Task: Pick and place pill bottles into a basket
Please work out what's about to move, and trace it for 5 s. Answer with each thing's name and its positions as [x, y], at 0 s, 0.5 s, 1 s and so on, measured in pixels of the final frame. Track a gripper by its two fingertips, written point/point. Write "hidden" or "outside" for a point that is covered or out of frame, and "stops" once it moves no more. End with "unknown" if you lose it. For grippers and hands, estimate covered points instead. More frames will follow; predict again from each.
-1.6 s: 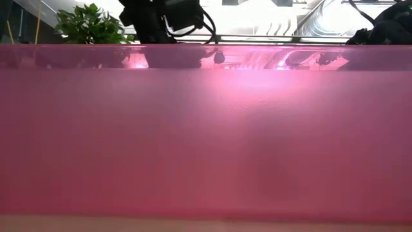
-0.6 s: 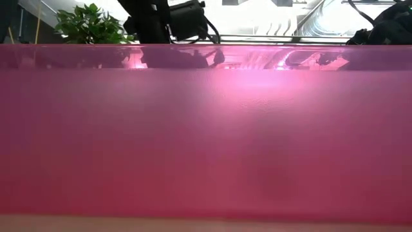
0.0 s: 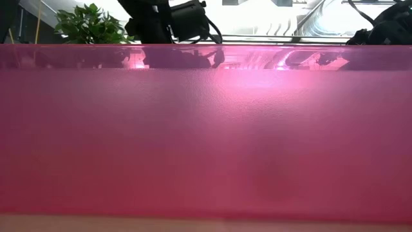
white pill bottle: hidden hidden hidden hidden hidden hidden hidden [170, 44] [167, 19] hidden hidden
black robot gripper: [171, 120]/[190, 115] [173, 119]/[188, 115] [175, 119]/[185, 116] [174, 117]/[184, 115] [173, 103]/[182, 101] [174, 82]/[182, 80] [175, 58]/[173, 55] [173, 31]/[166, 28] [169, 6]/[160, 4] outside outside

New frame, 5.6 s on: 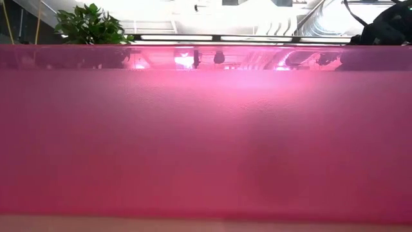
white pill bottle: hidden hidden hidden hidden [218, 26] [233, 25] [260, 23] [282, 26] [293, 57] [295, 77] [297, 91]
black robot gripper: outside outside outside outside [169, 42]/[222, 16] [183, 34]/[235, 11] [206, 20]/[256, 2] [218, 17]/[274, 0] [275, 18]/[274, 32] [293, 37]/[276, 52] [299, 60]/[279, 66]

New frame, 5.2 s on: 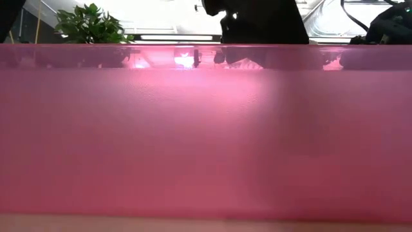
black robot gripper: [301, 70]/[280, 72] [302, 81]/[253, 79] [300, 66]/[248, 73] outside outside outside [213, 10]/[230, 3] [203, 25]/[221, 16] [199, 28]/[217, 17] [194, 32]/[214, 18] [191, 37]/[211, 23]

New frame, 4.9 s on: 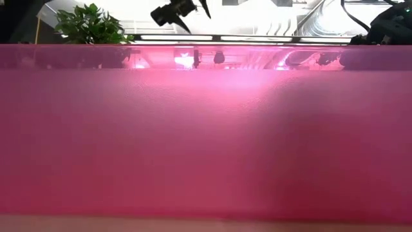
black robot gripper: [191, 34]/[210, 19] [190, 49]/[212, 39] [189, 63]/[214, 59] [189, 82]/[217, 81] [192, 95]/[219, 94] [193, 104]/[220, 103] [195, 110]/[222, 109] stops

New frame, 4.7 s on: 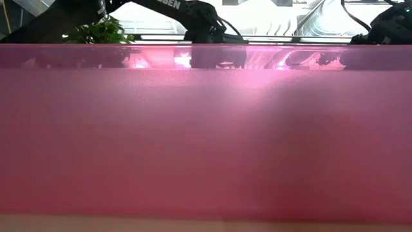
white pill bottle: hidden hidden hidden hidden hidden hidden hidden hidden [242, 66] [231, 43] hidden
black robot gripper: [196, 111]/[223, 110] [196, 111]/[223, 110] [197, 115]/[222, 113] [198, 122]/[220, 121] [205, 123]/[218, 122] [206, 123]/[218, 122] [210, 119]/[221, 117] [227, 92]/[238, 89] [230, 65]/[242, 59] [217, 33]/[235, 30] outside

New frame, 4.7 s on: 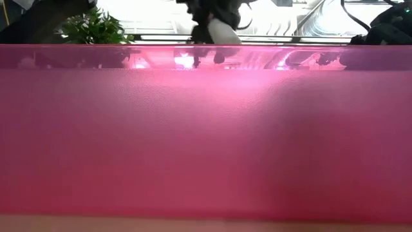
white pill bottle: [224, 35] hidden hidden [165, 10] [186, 46] [190, 78] [194, 94] [197, 99] hidden hidden hidden
black robot gripper: [210, 24]/[230, 23] outside outside outside [155, 38]/[190, 31] [160, 62]/[198, 57] [164, 74]/[204, 71] [171, 79]/[211, 77] [187, 87]/[225, 85] [188, 84]/[240, 86] [189, 82]/[255, 87]

